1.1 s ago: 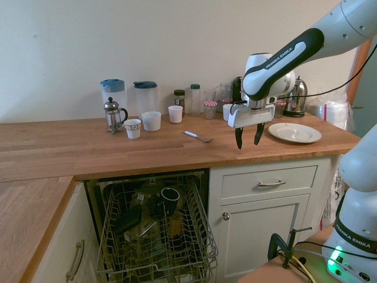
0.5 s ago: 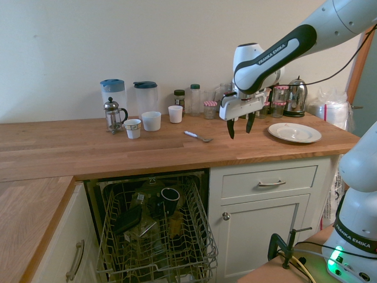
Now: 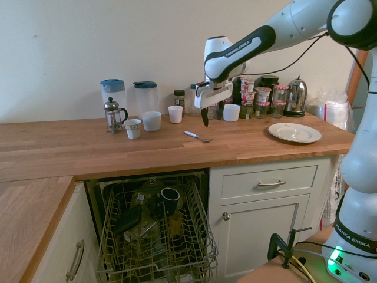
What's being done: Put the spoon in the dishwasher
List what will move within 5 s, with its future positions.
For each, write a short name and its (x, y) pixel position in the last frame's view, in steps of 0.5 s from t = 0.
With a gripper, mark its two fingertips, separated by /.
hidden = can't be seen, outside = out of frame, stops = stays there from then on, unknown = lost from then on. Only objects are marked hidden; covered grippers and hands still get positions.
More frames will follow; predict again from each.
white-handled spoon: (198, 137) (198, 137) (198, 137) (198, 137) (198, 137) (198, 137) (197, 133) (192, 131) (180, 142) (176, 176) (177, 196)
robot gripper: (207, 126)/(219, 120) (198, 134)/(210, 128) (196, 139)/(208, 134) (196, 141)/(208, 138) (199, 141)/(207, 138) (199, 141)/(203, 139) (200, 137)/(202, 136) (194, 135)/(196, 135) (180, 147)/(183, 146) (175, 180)/(178, 180) (175, 200)/(178, 199)

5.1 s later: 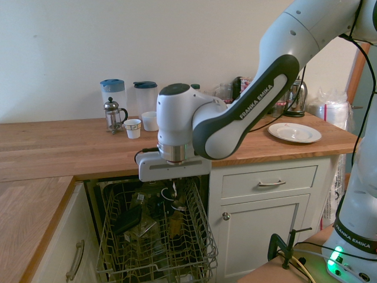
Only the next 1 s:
white-handled spoon: (177, 198) (189, 225) (188, 240)
robot gripper: (175, 202)/(178, 202) (187, 230)/(191, 229) (186, 245)/(189, 244)

